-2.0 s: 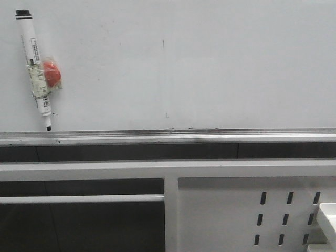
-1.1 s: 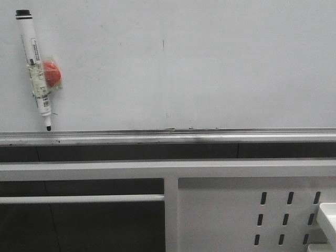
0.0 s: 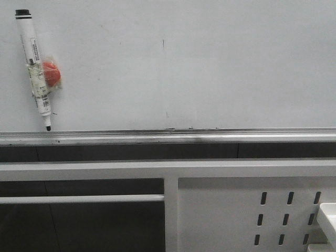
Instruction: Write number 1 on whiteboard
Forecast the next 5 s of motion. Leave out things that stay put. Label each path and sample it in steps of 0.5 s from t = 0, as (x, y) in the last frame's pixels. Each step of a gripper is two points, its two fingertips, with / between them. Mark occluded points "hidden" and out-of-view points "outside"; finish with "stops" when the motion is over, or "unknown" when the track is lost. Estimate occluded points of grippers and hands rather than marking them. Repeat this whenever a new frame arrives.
white marker with red magnet: (38, 70) (38, 70) (38, 70) (38, 70) (40, 71) (60, 78) (109, 98) (129, 94) (142, 87) (158, 77) (162, 70)
left gripper: outside outside outside (61, 98)/(54, 93) (53, 113)/(56, 100) (66, 129)/(70, 112) (114, 145)/(105, 130) (113, 137)/(105, 118) (123, 132)/(115, 109) (140, 121)/(132, 99) (145, 116)/(136, 93)
right gripper: outside outside outside outside outside outside (298, 57)/(306, 37) (213, 71)/(222, 48) (163, 65)/(168, 47) (153, 67)/(161, 52) (163, 53)/(169, 41)

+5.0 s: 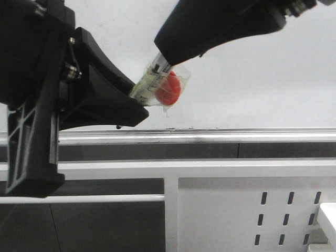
white marker with red magnet: (162, 70) (152, 61) (217, 45) (222, 27) (224, 9) (216, 13) (213, 45) (206, 75) (190, 80) (155, 81) (142, 81)
left gripper: (145, 116)/(136, 92) (138, 105)/(129, 79) (91, 35)/(83, 22) outside outside outside outside outside (96, 106)/(81, 80) (137, 130)/(115, 97) (154, 139)/(130, 103)
right gripper: (164, 53)/(169, 41) (154, 42)/(160, 32) (232, 20)/(234, 11) outside outside outside (226, 25)/(233, 18) (209, 58)/(218, 48) (190, 56)/(199, 46) (151, 53)/(164, 45) (136, 52)/(149, 44)

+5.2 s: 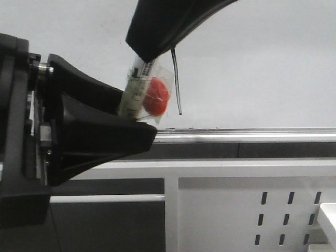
white marker with red magnet: (142, 81) (143, 82) (128, 79) (79, 65) (61, 58) (76, 61) (81, 60) stops
left gripper: (153, 138)/(130, 103) (148, 129)/(130, 109) (134, 127)/(116, 112) (78, 116)/(86, 100) (60, 109)/(79, 91) (86, 109)/(94, 93) (93, 107)/(98, 91) (95, 104)/(103, 88) (79, 120)/(83, 108) (63, 138)/(61, 129) (47, 155)/(40, 151)
right gripper: (136, 51)/(150, 44) (138, 51)/(150, 44) (132, 25)/(145, 19) outside outside outside outside outside outside outside outside

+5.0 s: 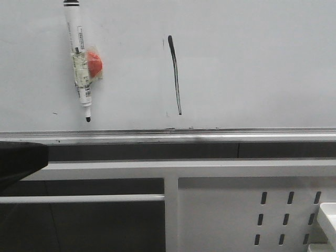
left gripper: (47, 155)/(39, 151) (55, 123)/(50, 117) outside outside outside outside outside outside outside outside outside

